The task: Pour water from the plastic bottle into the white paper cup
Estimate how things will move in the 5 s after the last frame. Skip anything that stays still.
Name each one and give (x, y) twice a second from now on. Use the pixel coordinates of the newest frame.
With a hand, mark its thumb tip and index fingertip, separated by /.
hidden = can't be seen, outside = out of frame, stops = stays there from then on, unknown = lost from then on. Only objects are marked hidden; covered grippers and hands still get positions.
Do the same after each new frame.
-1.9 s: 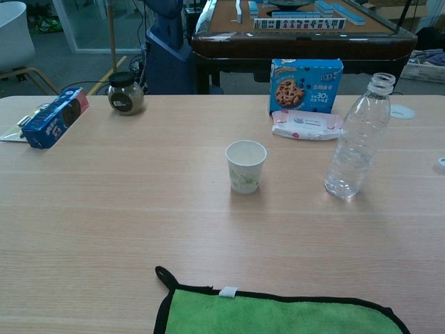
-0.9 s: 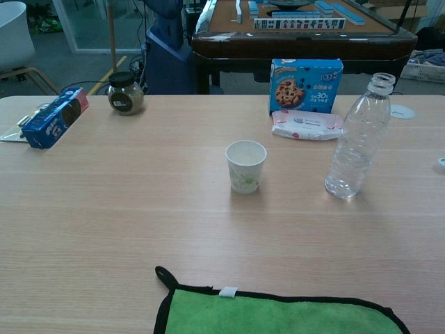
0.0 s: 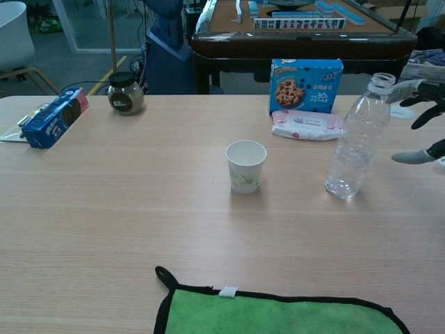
clear plastic water bottle: (359, 139) (359, 139) (353, 140) (344, 142) (337, 142) (340, 132) (338, 119) (327, 106) (315, 108) (310, 115) (308, 119)
five-fingered robot hand: (392, 157)/(379, 93) (364, 164)/(355, 110) (350, 170)/(337, 126) (337, 175)/(325, 129) (327, 176)/(316, 131) (328, 165)/(320, 122) (328, 151)/(321, 111) (325, 136)/(314, 98) (321, 133)/(303, 101) (319, 136)/(297, 105) (320, 136)/(294, 107)

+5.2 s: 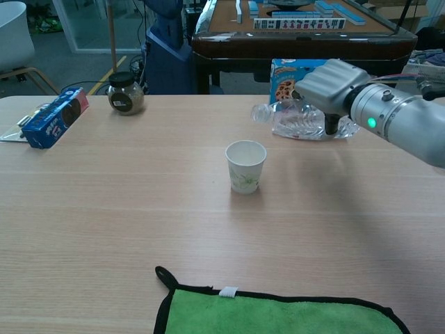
clear plastic water bottle: (307, 120) (307, 119) (307, 115) (305, 112) (305, 110) (307, 109) (310, 111) (311, 123) (309, 126) (317, 122) (325, 127)
five-fingered robot hand: (321, 136)/(293, 108) (324, 134)/(294, 106) (328, 128)/(296, 104) (328, 121)/(294, 103) (330, 119)/(295, 102) (335, 116)/(298, 102) (337, 118)/(300, 104) (326, 140)/(299, 111) (312, 152)/(299, 118) (309, 152)/(304, 116) (313, 156)/(312, 122)

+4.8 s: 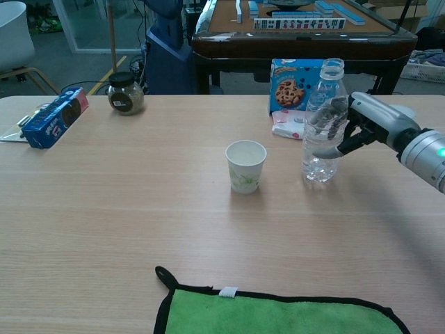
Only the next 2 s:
clear plastic water bottle: (325, 123) (325, 133) stops
five-fingered robot hand: (313, 153)/(310, 119) (312, 160)/(314, 126) (325, 165)/(321, 120) (373, 162)/(360, 102) outside

